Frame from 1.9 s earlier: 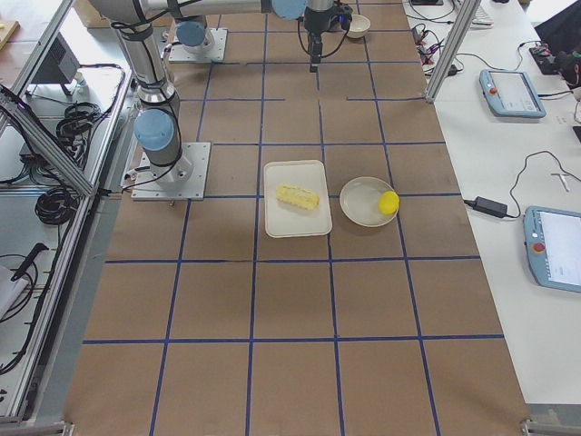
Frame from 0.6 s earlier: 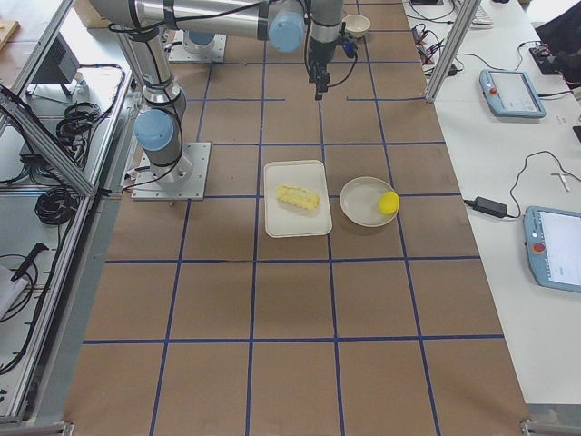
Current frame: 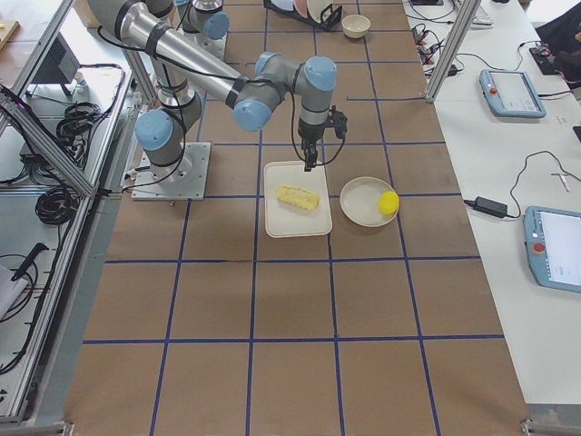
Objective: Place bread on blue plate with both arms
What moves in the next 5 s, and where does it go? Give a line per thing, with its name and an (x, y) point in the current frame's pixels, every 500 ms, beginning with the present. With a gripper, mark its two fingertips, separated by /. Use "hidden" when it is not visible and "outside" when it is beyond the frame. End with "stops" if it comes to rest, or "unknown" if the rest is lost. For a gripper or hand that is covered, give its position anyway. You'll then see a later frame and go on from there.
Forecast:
yellow bread loaf: (298, 197) (298, 197) (298, 197) (298, 197) (298, 197) (296, 185) (291, 155) (291, 123) (294, 89) (296, 60) (296, 61)
left gripper: (308, 172)/(310, 165) (298, 186)/(299, 179) (291, 197)/(292, 189) (293, 198)/(294, 191) (296, 200)/(296, 192) (295, 188)/(296, 180) (291, 158)/(292, 151) (291, 125)/(293, 119) (293, 91)/(295, 85) (295, 62)/(297, 56) (295, 62)/(297, 57)

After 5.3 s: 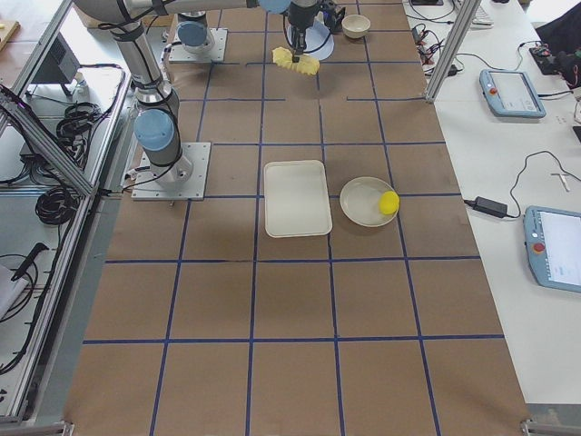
yellow bread loaf: (296, 61) (303, 63) (311, 66) (318, 69) (325, 73) (330, 78) (329, 81) stops
blue plate: (311, 41) (317, 57) (322, 74) (327, 88) stops
left gripper: (295, 63)/(297, 57) (302, 65)/(304, 60) (310, 68)/(311, 62) (317, 71)/(319, 65) (324, 75)/(326, 70) (330, 78)/(332, 74) (337, 78)/(338, 73) (337, 79)/(338, 74) (329, 82)/(330, 77) (321, 86)/(323, 80) (316, 87)/(318, 82)
right gripper: (310, 24)/(310, 26) (316, 41)/(316, 44) (321, 59)/(321, 63) (325, 75)/(325, 78) (324, 75)/(324, 79) (323, 75)/(323, 79) outside outside outside outside outside

